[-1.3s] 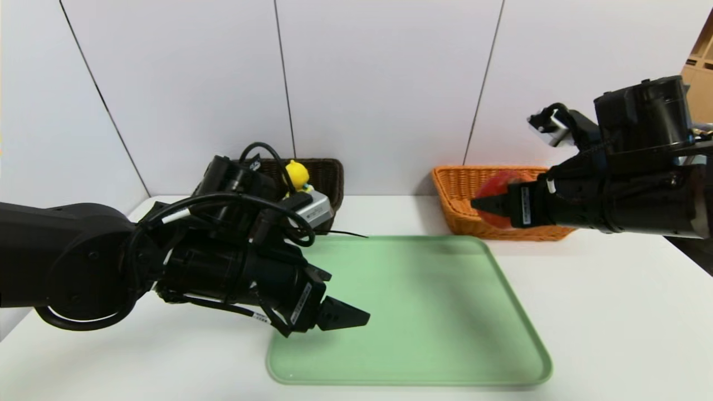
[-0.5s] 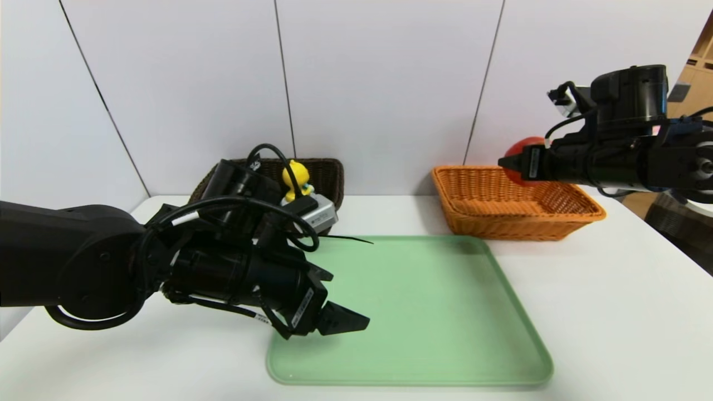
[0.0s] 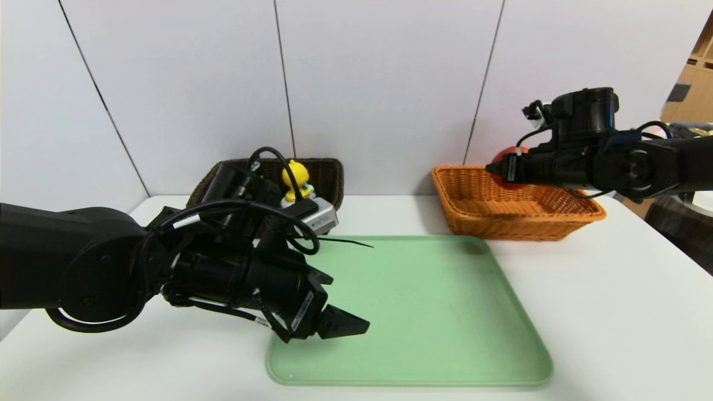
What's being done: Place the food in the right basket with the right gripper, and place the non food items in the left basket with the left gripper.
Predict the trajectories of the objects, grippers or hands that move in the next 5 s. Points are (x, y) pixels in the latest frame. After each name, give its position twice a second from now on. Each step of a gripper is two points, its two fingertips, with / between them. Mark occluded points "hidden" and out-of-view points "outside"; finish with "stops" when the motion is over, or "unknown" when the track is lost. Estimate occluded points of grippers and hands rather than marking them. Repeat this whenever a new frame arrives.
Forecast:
red apple: (513, 168) (507, 179) (502, 189) (499, 196) stops
robot's left gripper: (329, 280)/(365, 320) (328, 283)/(365, 323) (328, 283)/(365, 323) (330, 280)/(366, 321) (319, 264)/(357, 303) (247, 211)/(298, 238) (86, 196)/(156, 216) outside/(77, 274) outside/(35, 359) outside outside
robot's right gripper: (493, 163)/(527, 163) (486, 168)/(517, 166) (483, 179)/(514, 174) (483, 184)/(519, 178) (485, 176)/(526, 169) (492, 155)/(542, 151) (525, 161)/(585, 153) (656, 207)/outside outside outside outside

